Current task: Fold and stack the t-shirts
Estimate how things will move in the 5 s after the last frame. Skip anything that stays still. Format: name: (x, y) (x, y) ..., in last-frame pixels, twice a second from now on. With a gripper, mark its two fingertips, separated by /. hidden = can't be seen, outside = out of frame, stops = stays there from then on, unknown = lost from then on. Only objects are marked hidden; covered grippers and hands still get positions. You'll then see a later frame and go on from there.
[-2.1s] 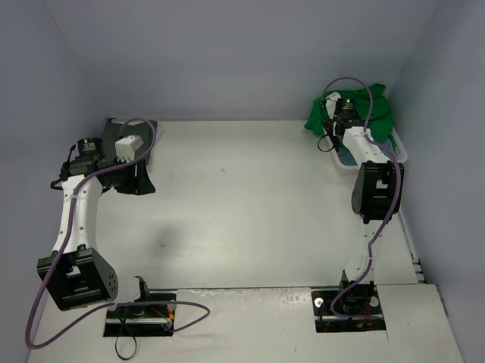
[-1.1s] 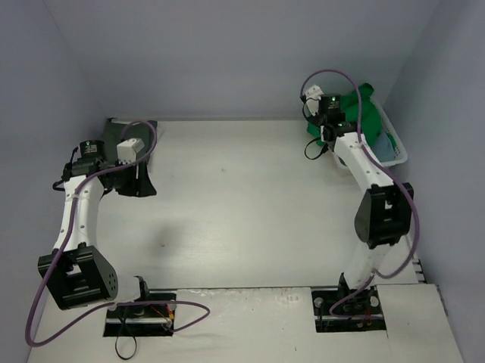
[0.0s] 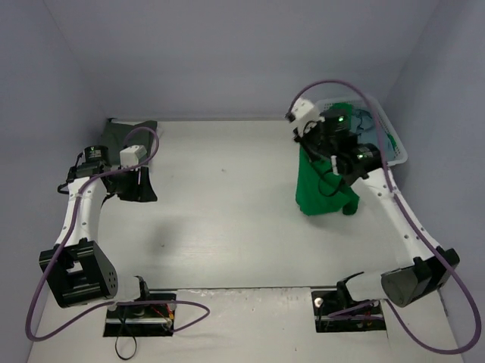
green t-shirt: (324, 181) (257, 202) (277, 229) (277, 230) (277, 230) (276, 229) (273, 227) (254, 207) (246, 194) stops
robot's left gripper: (148, 200)/(156, 201) (147, 200)/(156, 201) (148, 201)/(156, 202) (149, 198)/(158, 200) (171, 210)/(178, 217) (186, 220)/(191, 228) (188, 216)/(193, 225) (183, 214)/(188, 223) stops
robot's right gripper: (303, 142)/(303, 142) (278, 160)/(278, 160) (287, 176)/(299, 166) (297, 181)/(308, 170) (311, 240)/(315, 228) (310, 245)/(312, 230) (292, 245)/(292, 235) (264, 218)/(266, 208) (262, 198)/(267, 184) (271, 226)/(274, 212) (267, 224)/(270, 210)

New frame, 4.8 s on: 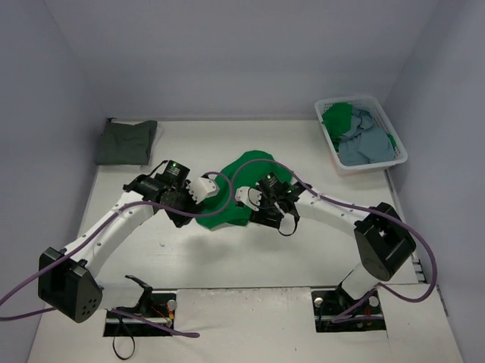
green t-shirt: (246, 192) (246, 192) (246, 192) (248, 192) (255, 185) (259, 182) (260, 181) (260, 181) (259, 182) (254, 183) (243, 189)
robot's left gripper: (181, 213)/(187, 222) (181, 213)/(187, 223) (183, 212)/(189, 221) (194, 204)/(199, 213) (229, 208)/(233, 219) (231, 208)/(235, 219) (238, 211)/(242, 221) (240, 215)/(243, 225) (243, 221)/(243, 221) (225, 173)/(225, 173) (201, 145)/(201, 145)
robot's right gripper: (269, 222)/(272, 208) (263, 223)/(266, 210) (263, 213)/(263, 213) (276, 172)/(276, 172) (280, 175)/(280, 175) (286, 167)/(286, 167) (286, 168)/(286, 168) (286, 168)/(286, 168) (285, 168)/(285, 168) stops

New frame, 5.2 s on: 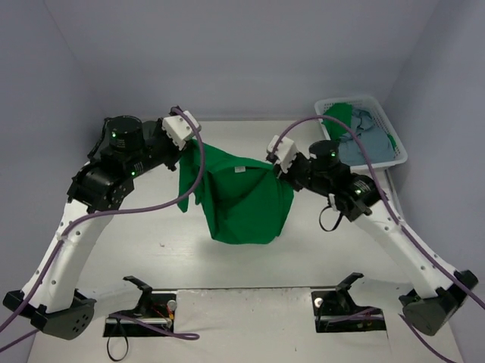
green t-shirt: (238, 193) (217, 209) (216, 209) (218, 208) (222, 208) (225, 209) (220, 209) (218, 210) (223, 213) (229, 215) (222, 211)
robot's left gripper: (193, 143)/(193, 143) (203, 160)/(203, 160) (200, 157)/(200, 157) (197, 156)/(197, 156) (191, 159)/(191, 159) (175, 185)/(175, 185) (148, 178)/(148, 178) (158, 165)/(158, 165) (155, 189)/(155, 189) (174, 138)/(174, 138) (180, 153)/(180, 153)
robot's right gripper: (276, 171)/(278, 168) (260, 208)/(265, 196) (245, 210)/(249, 199) (237, 202)/(239, 197) (244, 191)/(244, 191) (278, 167)/(278, 167) (297, 146)/(297, 146) (314, 131)/(314, 131) (333, 137)/(333, 137) (287, 118)/(287, 118) (267, 140)/(267, 140)

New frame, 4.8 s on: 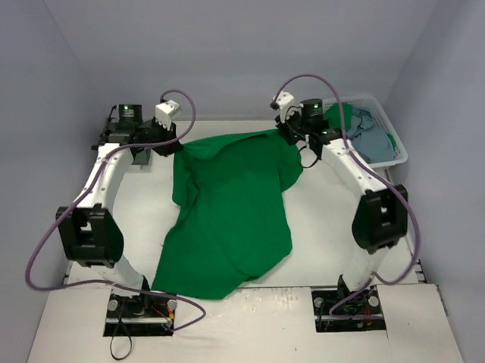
green t-shirt: (228, 212) (214, 210) (214, 210) (214, 210) (227, 202) (245, 191) (243, 187) stops
robot's left gripper: (182, 149)/(182, 149) (176, 150)/(176, 150) (173, 151)/(173, 151) (171, 152)/(171, 152) (165, 158)/(165, 158) (158, 181)/(158, 181) (165, 191)/(165, 191) (163, 184)/(168, 186) (157, 183)/(162, 186) (156, 189)/(161, 192) (162, 194)/(166, 197)
robot's right gripper: (279, 132)/(279, 132) (258, 151)/(269, 143) (254, 154)/(262, 148) (249, 219)/(249, 219) (252, 216)/(252, 216) (284, 172)/(284, 172) (271, 160)/(276, 156) (261, 163)/(269, 155) (266, 242)/(270, 229) (266, 252)/(270, 237) (268, 246)/(268, 246)

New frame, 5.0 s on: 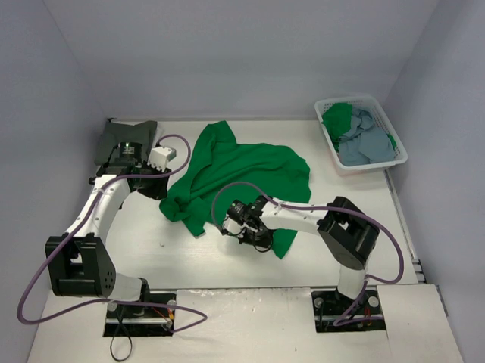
green t-shirt: (242, 188) (244, 186) (244, 186) (244, 187) (244, 187) (244, 188) (244, 188) (244, 187) (246, 176) (234, 166) (213, 179)
robot's left gripper: (161, 194)/(166, 196) (187, 208)/(190, 212) (205, 231)/(206, 237) (185, 252)/(185, 259) (191, 230)/(192, 249) (194, 232)/(194, 252) (200, 230)/(200, 249) (197, 244)/(197, 245) (190, 203)/(190, 203) (155, 164)/(155, 164) (96, 126)/(96, 126)
robot's right gripper: (268, 247)/(268, 247) (297, 218)/(297, 218) (296, 219)/(296, 219) (295, 219)/(295, 219) (294, 220)/(294, 220) (294, 221)/(294, 221) (293, 221)/(293, 221) (292, 222)/(292, 222) (292, 208)/(292, 208) (304, 175)/(304, 175) (335, 143)/(335, 143)

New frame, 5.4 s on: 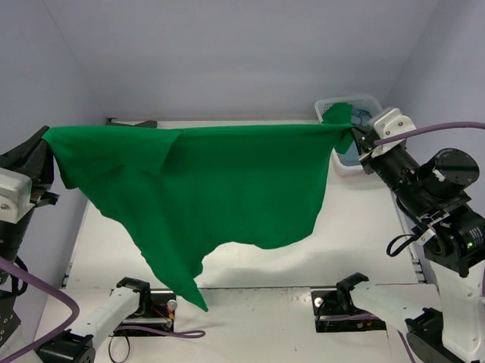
green t-shirt: (199, 189) (214, 190) (231, 187) (223, 170) (224, 196) (225, 236) (224, 234) (229, 217) (232, 192) (224, 191) (203, 211)
robot's left gripper: (63, 122)/(63, 122) (126, 115)/(126, 115) (165, 122)/(165, 122) (136, 101)/(136, 101) (104, 174)/(104, 174) (92, 207)/(92, 207) (127, 173)/(127, 173) (154, 150)/(154, 150) (165, 129)/(165, 129) (143, 110)/(143, 110) (105, 175)/(105, 175)
robot's right gripper: (348, 121)/(348, 121) (307, 128)/(307, 128) (298, 138)/(298, 138) (318, 121)/(318, 121) (339, 153)/(339, 153) (337, 164)/(337, 164) (318, 168)/(318, 168) (300, 158)/(300, 158) (295, 147)/(295, 147) (331, 124)/(331, 124) (335, 166)/(335, 166)

